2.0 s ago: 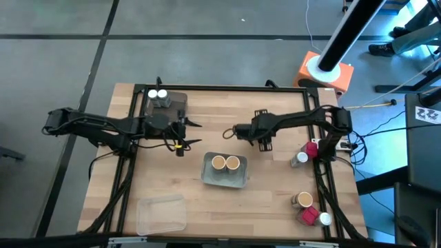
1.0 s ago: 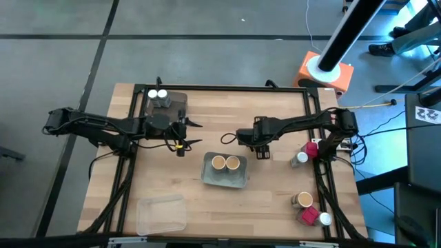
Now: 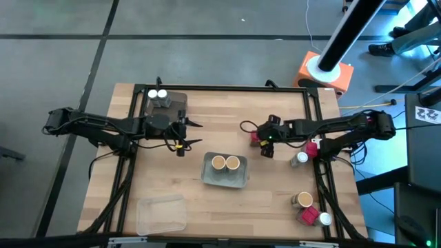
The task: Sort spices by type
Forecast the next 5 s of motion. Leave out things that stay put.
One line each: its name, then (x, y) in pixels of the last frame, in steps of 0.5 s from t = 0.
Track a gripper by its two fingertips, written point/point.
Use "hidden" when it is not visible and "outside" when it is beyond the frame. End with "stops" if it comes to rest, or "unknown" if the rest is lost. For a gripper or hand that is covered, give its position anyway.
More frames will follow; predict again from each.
red-capped spice jar: (254, 140) (254, 140) (254, 140) (254, 140) (255, 140) (255, 140) (255, 140) (248, 134) (233, 133) (217, 137) (209, 138)
robot's left gripper: (203, 127)/(203, 139) (203, 127)/(203, 139) (203, 127)/(203, 139) (203, 127)/(203, 139) (203, 127)/(203, 139) (203, 127)/(203, 139) (203, 127)/(203, 139) (204, 126)/(204, 138) (205, 124)/(206, 136) (208, 128)/(209, 140) (211, 134)/(212, 145)
robot's right gripper: (258, 143)/(261, 132) (257, 141)/(260, 129) (257, 138)/(261, 126) (256, 145)/(259, 129) (255, 146)/(258, 131) (255, 148)/(259, 134) (254, 146)/(257, 137) (250, 139)/(252, 132) (232, 135)/(233, 126) (215, 141)/(215, 131) (207, 143)/(208, 133)

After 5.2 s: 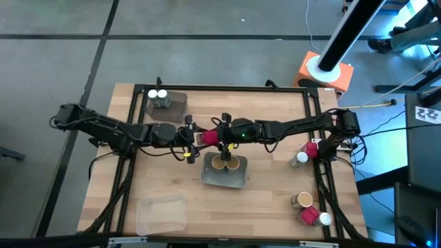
red-capped spice jar: (208, 138) (207, 138) (196, 156) (185, 174) (174, 192) (168, 205) (174, 203) (172, 198) stops
clear plastic bin: (161, 215) (161, 215) (161, 215) (161, 215) (161, 215) (161, 215) (161, 215) (160, 207) (160, 206) (161, 204) (161, 202)
robot's left gripper: (212, 133)/(212, 145) (210, 134)/(211, 142) (201, 140)/(201, 148) (187, 169)/(184, 177) (178, 190)/(175, 198) (173, 202)/(170, 210) (179, 200)/(177, 208) (175, 195)/(173, 203) (176, 191)/(175, 200) stops
robot's right gripper: (207, 143)/(208, 133) (206, 144)/(207, 134) (216, 146)/(216, 131) (219, 146)/(219, 132) (213, 146)/(215, 132) (207, 150)/(208, 136) stops

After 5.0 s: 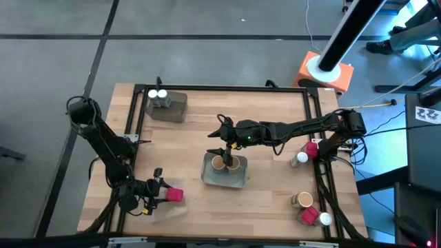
robot's left gripper: (175, 191)/(172, 200) (173, 192)/(170, 203) (171, 192)/(168, 203) (173, 189)/(171, 198) (178, 166)/(176, 175) (181, 160)/(179, 169) (183, 155)/(181, 163) (183, 152)/(182, 161) stops
robot's right gripper: (207, 150)/(208, 137) (207, 150)/(208, 137) (207, 150)/(208, 137) (207, 150)/(208, 137) (204, 152)/(206, 139) (231, 150)/(237, 138) (266, 155)/(278, 147) (279, 162)/(291, 154) (293, 162)/(306, 156) (297, 161)/(310, 157) (289, 162)/(301, 158)

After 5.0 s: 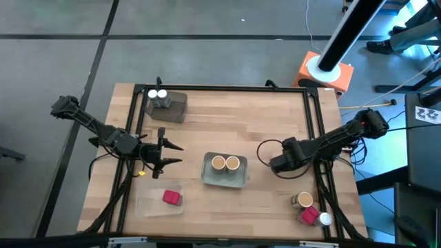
white-capped spice jar: hidden hidden hidden hidden (230, 133) (218, 127) (205, 123) hidden hidden hidden hidden
robot's left gripper: (184, 151)/(183, 159) (184, 151)/(183, 159) (184, 151)/(183, 159) (184, 151)/(183, 159) (184, 151)/(183, 159) (184, 141)/(183, 150) (179, 128)/(181, 135) (176, 122)/(179, 130) stops
robot's right gripper: (289, 162)/(301, 158) (283, 164)/(295, 159) (280, 163)/(288, 159) (255, 149)/(262, 144) (229, 134)/(235, 128) (218, 130)/(223, 123) (204, 126)/(209, 118) (208, 126)/(212, 119) (214, 131)/(218, 124) (212, 131)/(217, 123) (210, 131)/(215, 123)

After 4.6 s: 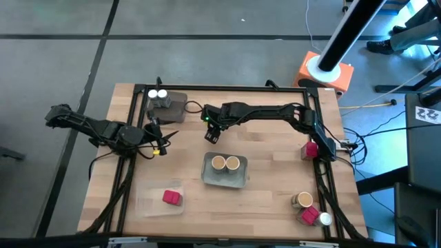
robot's left gripper: (176, 122)/(178, 130) (176, 122)/(178, 130) (181, 131)/(182, 138) (188, 128)/(191, 140) (202, 120)/(205, 132) (215, 122)/(218, 132) (212, 117)/(217, 127) (209, 110)/(215, 119) (211, 114)/(217, 123) (212, 117)/(217, 125) (211, 115)/(214, 122)
robot's right gripper: (212, 131)/(216, 123) (210, 131)/(215, 123) (216, 131)/(222, 121) (235, 137)/(241, 127) (238, 119)/(246, 110) (236, 116)/(243, 108) stops

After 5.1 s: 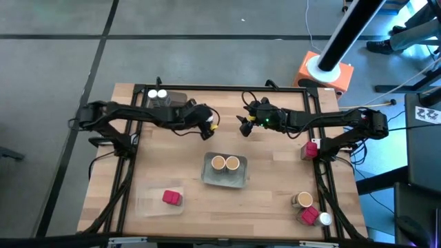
white-capped spice jar: (210, 124) (186, 103) (178, 99) (176, 99) (174, 99) stops
robot's left gripper: (208, 113)/(212, 120) (183, 91)/(189, 98) (174, 85)/(180, 91) (175, 92)/(181, 98) (172, 95)/(177, 100) (170, 93)/(177, 100) (172, 86)/(179, 94) (191, 120)/(193, 131) (194, 140)/(194, 152) (193, 148)/(192, 159) (193, 150)/(191, 162)
robot's right gripper: (237, 115)/(244, 107) (237, 115)/(244, 107) (237, 115)/(244, 107) (237, 115)/(244, 107) (237, 115)/(244, 107) (237, 115)/(244, 107) (237, 115)/(244, 107) (237, 115)/(244, 107) (231, 123)/(237, 113) (249, 140)/(256, 130) (277, 137)/(288, 131)

